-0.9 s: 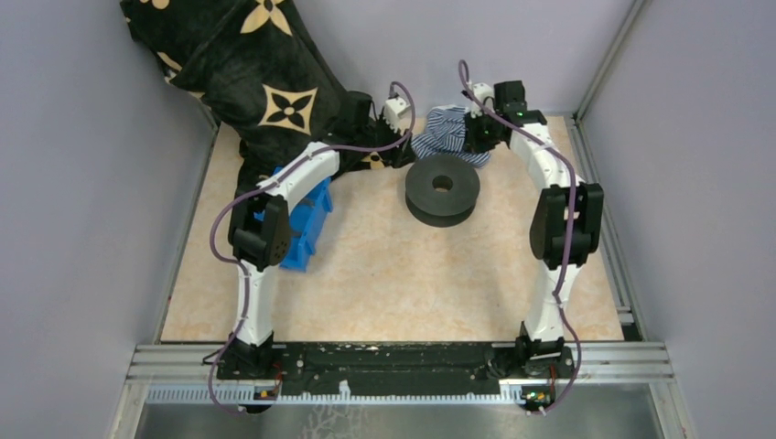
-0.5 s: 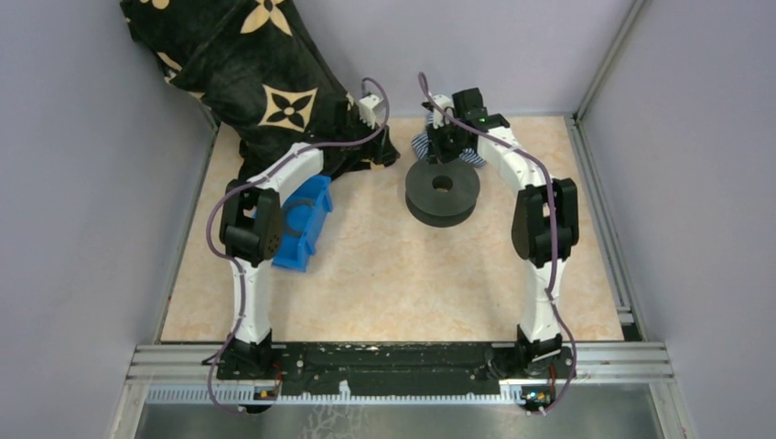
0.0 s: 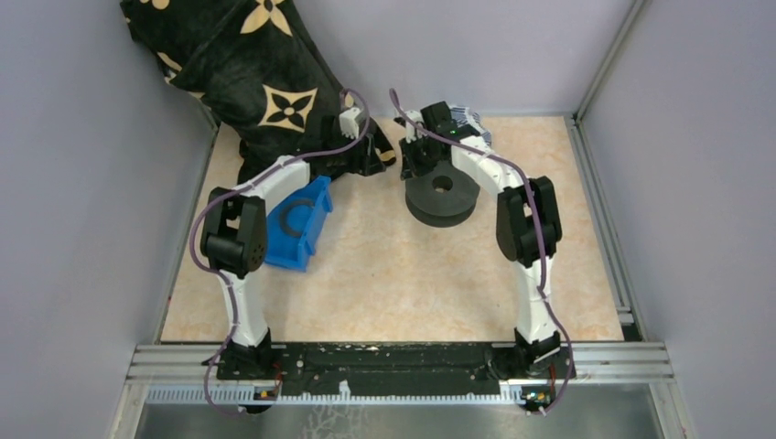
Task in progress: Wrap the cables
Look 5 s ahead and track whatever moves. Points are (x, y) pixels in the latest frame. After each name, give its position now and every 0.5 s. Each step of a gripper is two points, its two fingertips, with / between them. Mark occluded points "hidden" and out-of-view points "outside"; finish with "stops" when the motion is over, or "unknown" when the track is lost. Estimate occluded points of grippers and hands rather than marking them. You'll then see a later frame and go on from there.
robot's left gripper: (369, 162)/(384, 167) (360, 158)/(377, 162) (358, 157)/(373, 162) (366, 159)/(381, 166) (389, 164)/(402, 174) (419, 174)/(429, 188) (444, 182)/(449, 197) (446, 192)/(451, 202) (448, 193)/(451, 199) (455, 200)/(456, 203) (455, 200)/(457, 202)
robot's right gripper: (401, 178)/(402, 178) (395, 210)/(396, 210) (410, 218)/(411, 217) (430, 228)/(430, 228) (452, 221)/(452, 221) (470, 215)/(470, 215) (471, 212)/(471, 212) (463, 214)/(463, 214) (460, 204)/(460, 204) (456, 194)/(456, 194) (452, 191)/(452, 191)

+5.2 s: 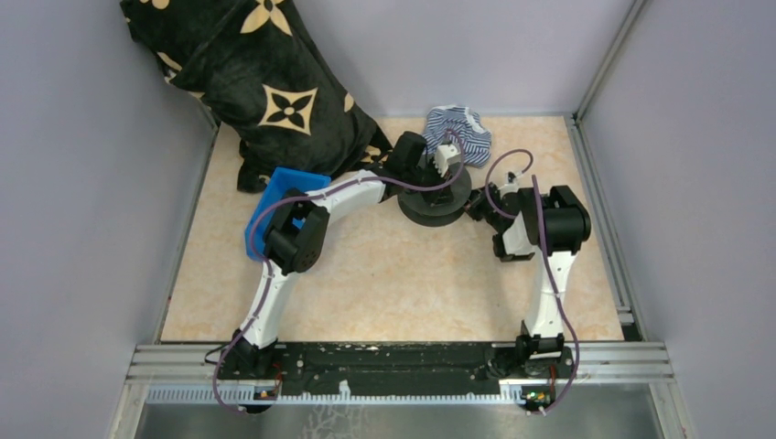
robot's left gripper: (455, 200)/(457, 202) (455, 200)/(456, 202) (455, 200)/(456, 202) (455, 199)/(456, 201) (453, 198)/(455, 200) (449, 193)/(455, 202) (430, 164)/(445, 182) (337, 137)/(365, 155) (282, 156)/(315, 168) stops
robot's right gripper: (452, 192)/(452, 192) (457, 196)/(458, 196) (458, 194)/(461, 196) (460, 194)/(463, 197) (468, 190)/(474, 194) (479, 185)/(498, 192) (494, 168)/(529, 170) (505, 182)/(544, 178) (504, 187)/(543, 182) (511, 187)/(552, 182) (518, 185)/(561, 181)

